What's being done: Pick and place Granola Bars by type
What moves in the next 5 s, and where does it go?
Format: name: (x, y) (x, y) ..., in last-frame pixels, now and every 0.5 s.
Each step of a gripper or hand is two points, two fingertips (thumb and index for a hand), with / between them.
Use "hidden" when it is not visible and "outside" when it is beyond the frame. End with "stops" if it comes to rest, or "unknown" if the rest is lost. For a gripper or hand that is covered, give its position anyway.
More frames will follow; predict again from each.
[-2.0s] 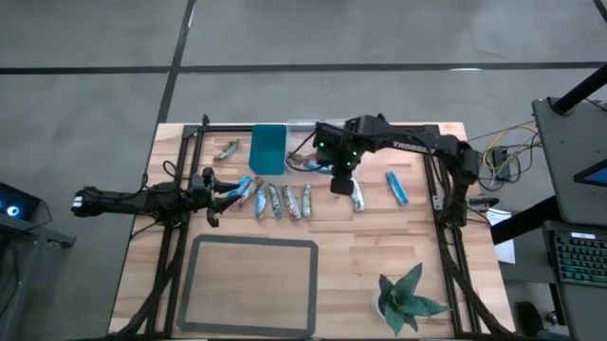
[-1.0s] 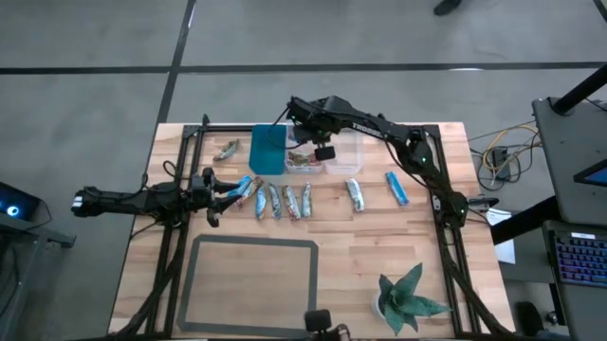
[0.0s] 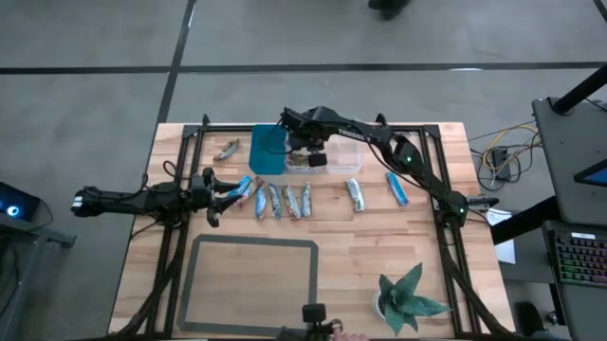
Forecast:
robot's right gripper: (313, 144)/(313, 144) (317, 149)/(317, 148) (319, 152)/(318, 145) (320, 147)/(319, 138) (312, 146)/(316, 135) (299, 165)/(311, 158) (289, 184)/(304, 175) (284, 196)/(299, 188) (282, 209)/(296, 201) (286, 215)/(298, 207) (292, 212)/(295, 210)

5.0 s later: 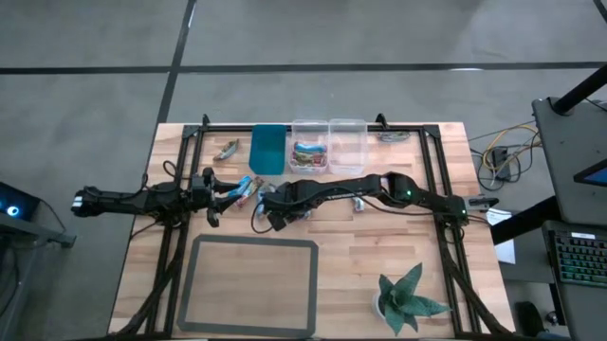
silver and red granola bar: hidden hidden hidden hidden (305, 156) hidden hidden hidden hidden (310, 143) hidden
robot's right gripper: (291, 212)/(295, 210) (296, 208)/(296, 208) (301, 197)/(301, 197) (308, 174)/(308, 174) (316, 145)/(316, 145) (317, 132)/(317, 132) (317, 138)/(317, 137) (317, 145)/(317, 144) (317, 147)/(317, 141) (317, 137)/(318, 126) (334, 141)/(338, 129)

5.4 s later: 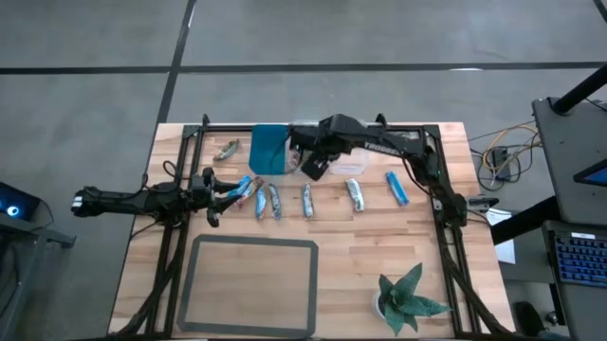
blue granola bar: (396, 189) (396, 189) (396, 189) (396, 189) (396, 189) (396, 189) (396, 189) (396, 188) (399, 175) (401, 154) hidden
robot's right gripper: (323, 160)/(331, 149) (324, 190)/(338, 180) (364, 188)/(381, 177) (380, 190)/(397, 181) (387, 191)/(403, 183) (391, 187)/(405, 180) (391, 192)/(401, 187) (394, 193)/(398, 191) (400, 181)/(400, 181) (401, 155)/(401, 155) (391, 134)/(391, 134)

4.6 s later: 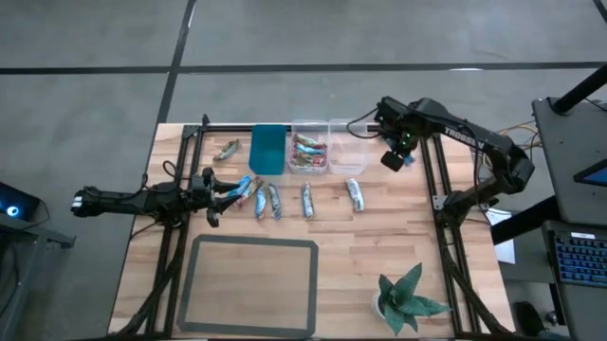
blue granola bar: (401, 150) hidden hidden hidden hidden hidden hidden hidden (343, 164) stops
robot's right gripper: (400, 152)/(400, 152) (386, 131)/(386, 131) (359, 131)/(359, 131) (351, 150)/(351, 150) (349, 157)/(349, 157) (344, 163)/(344, 163) (344, 166)/(344, 166) (345, 168)/(344, 165) (345, 156)/(344, 149) (342, 142)/(345, 133) (351, 139)/(360, 134)

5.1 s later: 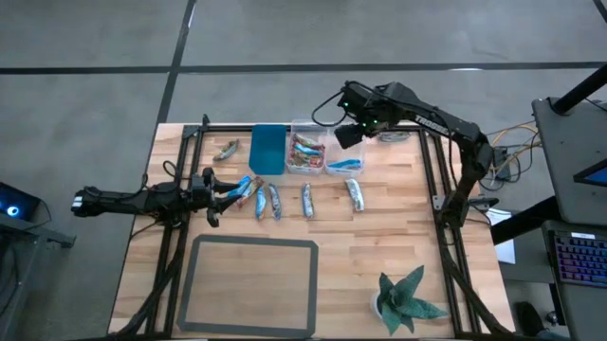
robot's left gripper: (239, 187)/(241, 195) (239, 187)/(241, 195) (239, 186)/(241, 195) (235, 176)/(238, 184) stops
robot's right gripper: (355, 137)/(365, 133) (374, 124)/(388, 126) (386, 126)/(394, 136) (370, 134)/(378, 144) (371, 123)/(380, 132) (385, 121)/(396, 112) (401, 138)/(399, 124) (397, 139)/(394, 126) (397, 154)/(394, 142) (396, 151)/(394, 134) (393, 151)/(391, 136)

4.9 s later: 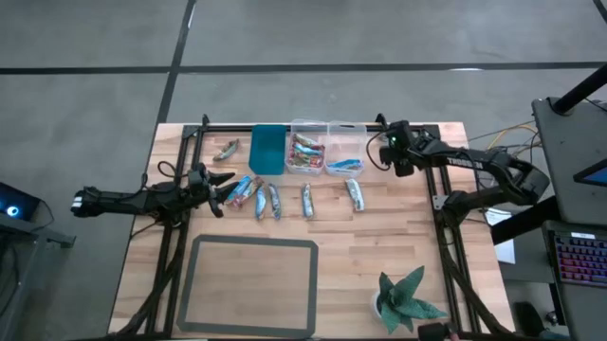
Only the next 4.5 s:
human hand: (453, 333)/(447, 339) (451, 329)/(445, 338) outside outside outside outside outside (450, 320)/(441, 333) (448, 324)/(441, 335) (446, 328)/(440, 337)
robot's right gripper: (394, 153)/(392, 137) (392, 146)/(393, 132) (393, 150)/(393, 138) (393, 150)/(393, 141) (394, 147)/(394, 147) (392, 138)/(392, 138) (390, 142)/(391, 140) (388, 139)/(391, 132) (389, 143)/(392, 136) (389, 138)/(390, 136)

